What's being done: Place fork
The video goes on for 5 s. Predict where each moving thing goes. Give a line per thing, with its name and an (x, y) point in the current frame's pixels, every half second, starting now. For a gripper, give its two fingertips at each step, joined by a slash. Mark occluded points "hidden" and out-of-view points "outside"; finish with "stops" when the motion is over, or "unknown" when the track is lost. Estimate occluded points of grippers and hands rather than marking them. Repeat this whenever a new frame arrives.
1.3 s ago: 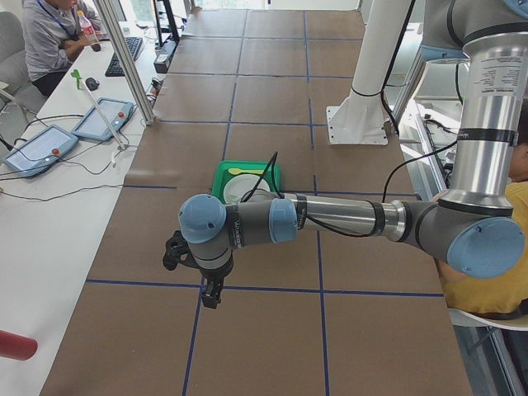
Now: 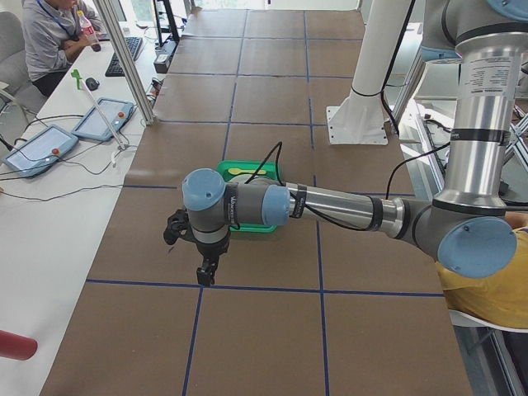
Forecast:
pale green plastic fork: hidden hidden hidden (246, 199) (246, 199) (246, 199) (244, 202) (238, 210) (237, 214) (239, 218) (240, 219)
black robot gripper: (204, 285)/(207, 281) (214, 258)/(217, 254) (225, 232)/(227, 227) (236, 205)/(237, 200) (238, 204)/(239, 199) (240, 203)/(240, 199) (239, 204)/(239, 202) (234, 212)/(234, 210) (234, 217)/(234, 214) (235, 220)/(235, 218) (228, 223)/(228, 220)

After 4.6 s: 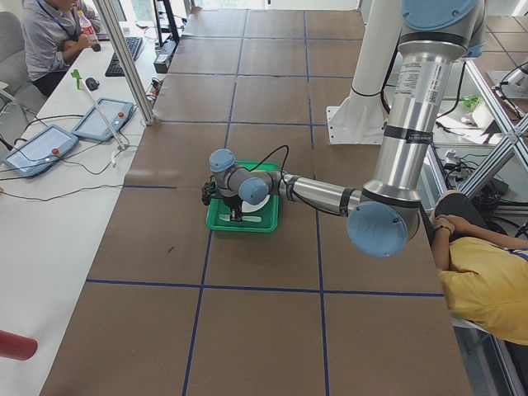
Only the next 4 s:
black robot gripper: (236, 221)/(236, 219) (224, 223)/(225, 220) (212, 226)/(214, 221) (205, 240)/(208, 235) (204, 268)/(207, 263) (202, 295)/(206, 290) (211, 307)/(214, 302) (215, 316)/(218, 310) (215, 321)/(218, 315)

